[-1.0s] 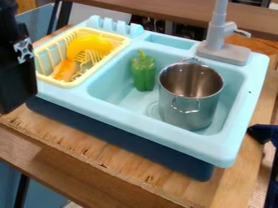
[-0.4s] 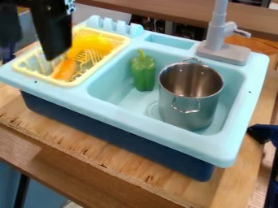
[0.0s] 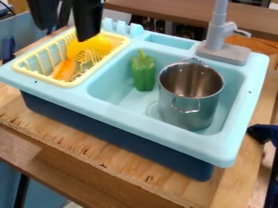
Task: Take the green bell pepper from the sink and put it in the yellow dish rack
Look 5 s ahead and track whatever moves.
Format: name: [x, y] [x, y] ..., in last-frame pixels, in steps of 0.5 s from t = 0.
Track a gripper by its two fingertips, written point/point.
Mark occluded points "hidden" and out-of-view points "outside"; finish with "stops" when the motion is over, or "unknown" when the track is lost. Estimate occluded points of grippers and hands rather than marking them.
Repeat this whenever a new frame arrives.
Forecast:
green bell pepper: [143, 72] [143, 72] [143, 72] [143, 72] [143, 72] [143, 72] [140, 62] [136, 50] [131, 38] [97, 15] [58, 28]
black robot gripper: [46, 28]/[89, 39] [88, 24]/[121, 31] [105, 32]/[135, 39] [115, 37]/[144, 45] [120, 39]/[149, 46] [124, 45]/[151, 51] [125, 41]/[147, 45] [125, 33]/[140, 36] [125, 25]/[134, 26] [91, 2]/[98, 2] [50, 11]/[57, 9]

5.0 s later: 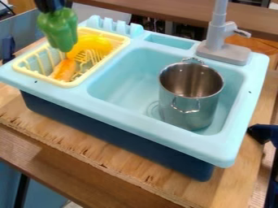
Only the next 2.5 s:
green bell pepper: [58, 28] [55, 45] [63, 56] [73, 66] [78, 65] [79, 65]
black robot gripper: [50, 11]/[57, 9] [47, 29]/[55, 26] [56, 44]/[63, 40] [66, 58]/[74, 54] [70, 59]/[84, 53] [63, 57]/[90, 50]

